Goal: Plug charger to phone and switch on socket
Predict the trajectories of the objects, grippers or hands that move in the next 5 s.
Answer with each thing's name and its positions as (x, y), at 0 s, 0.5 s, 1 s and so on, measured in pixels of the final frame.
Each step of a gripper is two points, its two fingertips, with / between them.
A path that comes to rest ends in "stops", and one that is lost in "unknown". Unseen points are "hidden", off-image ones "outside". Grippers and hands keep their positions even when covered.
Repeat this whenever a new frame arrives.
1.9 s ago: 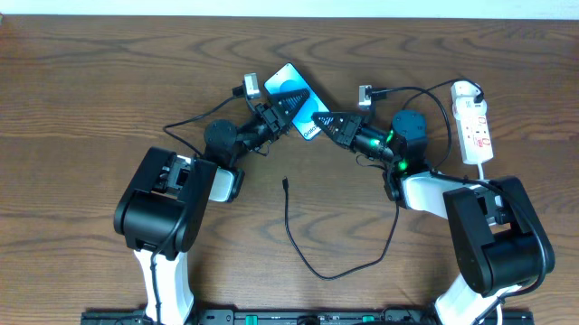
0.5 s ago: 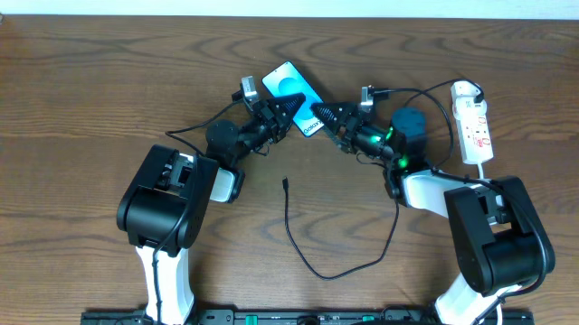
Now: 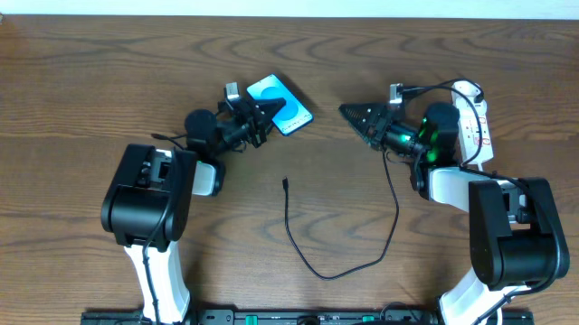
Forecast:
blue-screen smartphone: (280, 105) (288, 93) (283, 87) (281, 85) (281, 85) (280, 83) (280, 83) (280, 83) (280, 83) (279, 83) (284, 84)
robot's left gripper: (283, 101)/(283, 100) (292, 91)/(292, 90) (285, 79)/(285, 78) (286, 85)/(286, 84) (284, 82)/(284, 81) (284, 82)/(283, 81) (284, 82)/(284, 81) (283, 82)/(283, 81) (283, 82)/(283, 81) (283, 82)/(283, 80) (287, 85)/(287, 84)
robot's right gripper: (340, 110)/(349, 121) (346, 137)/(368, 148) (319, 161)/(354, 154) (310, 163)/(342, 153) (279, 186)/(304, 170) (269, 202)/(288, 191) (276, 199)/(294, 194) (280, 195)/(292, 192) (287, 191)/(287, 191) (287, 182)/(287, 182) (305, 168)/(305, 168)

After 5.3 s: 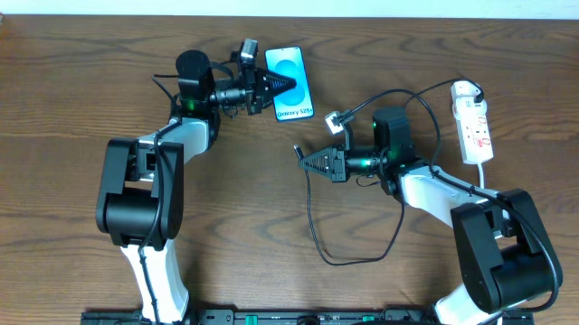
robot's right gripper: (301, 162)/(301, 162) (301, 147)/(301, 147) (303, 140)/(303, 140) stops

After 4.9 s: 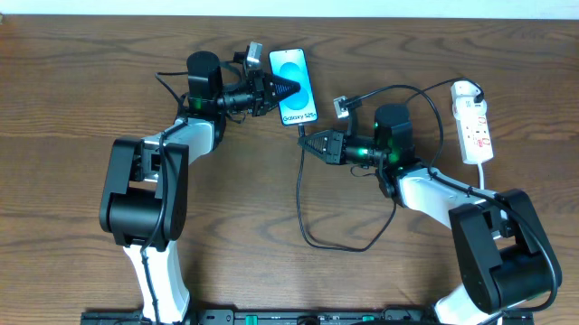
blue-screen smartphone: (293, 87) (293, 87) (293, 88) (294, 88) (300, 95) (285, 114) (272, 147) (271, 149) stops
black charging cable: (380, 168) (381, 168) (382, 169) (383, 170) (383, 172) (382, 175) (377, 185) stops
robot's left gripper: (299, 87)/(299, 86) (300, 89)/(300, 88) (300, 91)/(300, 91) (301, 94)/(301, 93) (305, 99)/(305, 98) (290, 117)/(290, 117) (275, 151)/(276, 150) (257, 156)/(275, 148) (219, 162)/(244, 148) (210, 141)/(239, 131) (216, 141)/(247, 134)
robot's right gripper: (301, 141)/(301, 141) (306, 139)/(306, 139) (306, 139)/(306, 139) (308, 141)/(309, 141) (306, 147)/(319, 139) (334, 160)/(364, 146) (338, 162)/(370, 148) (339, 165)/(372, 151) (369, 153)/(406, 148) (499, 125)/(499, 125) (504, 111)/(504, 111)

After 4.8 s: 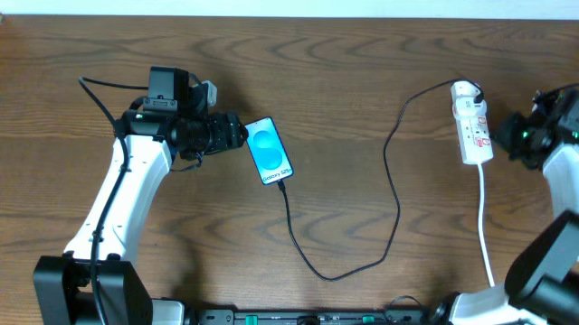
robot's left gripper: (217, 140)/(247, 133) (216, 141)/(247, 133) (217, 139)/(247, 132) (217, 139)/(247, 132) (217, 139)/(247, 132) (217, 139)/(247, 132) (216, 140)/(247, 133) (216, 141)/(247, 134) (215, 152)/(246, 147) stops
robot's right gripper: (504, 122)/(504, 122) (497, 110)/(497, 110) (492, 108)/(492, 108) (489, 108)/(489, 108) (485, 111)/(485, 111) (484, 112)/(484, 112) (442, 111)/(442, 111) (473, 103)/(487, 107) (452, 144)/(508, 151) (451, 155)/(507, 162) (451, 155)/(507, 162)

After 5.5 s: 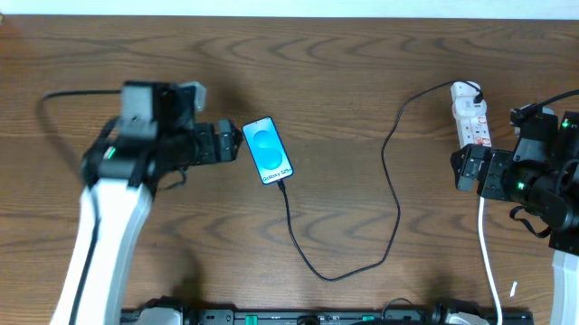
robot's left gripper: (198, 139)/(241, 136) (124, 157)/(186, 159) (89, 216)/(151, 202) (127, 199)/(177, 189) (136, 181)/(179, 172) (147, 189)/(188, 179) stops
robot's right gripper: (451, 155)/(507, 162) (452, 155)/(508, 162) (452, 155)/(508, 162) (452, 155)/(508, 162) (452, 155)/(508, 162) (452, 155)/(508, 163) (452, 155)/(508, 162) (445, 156)/(501, 161) (447, 151)/(504, 155) (433, 158)/(484, 161) (425, 180)/(468, 183)

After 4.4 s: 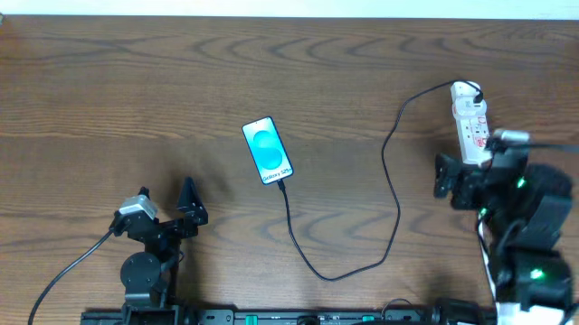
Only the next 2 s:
robot's right gripper: (437, 154)/(490, 155) (425, 181)/(465, 185) (417, 184)/(467, 180) stops

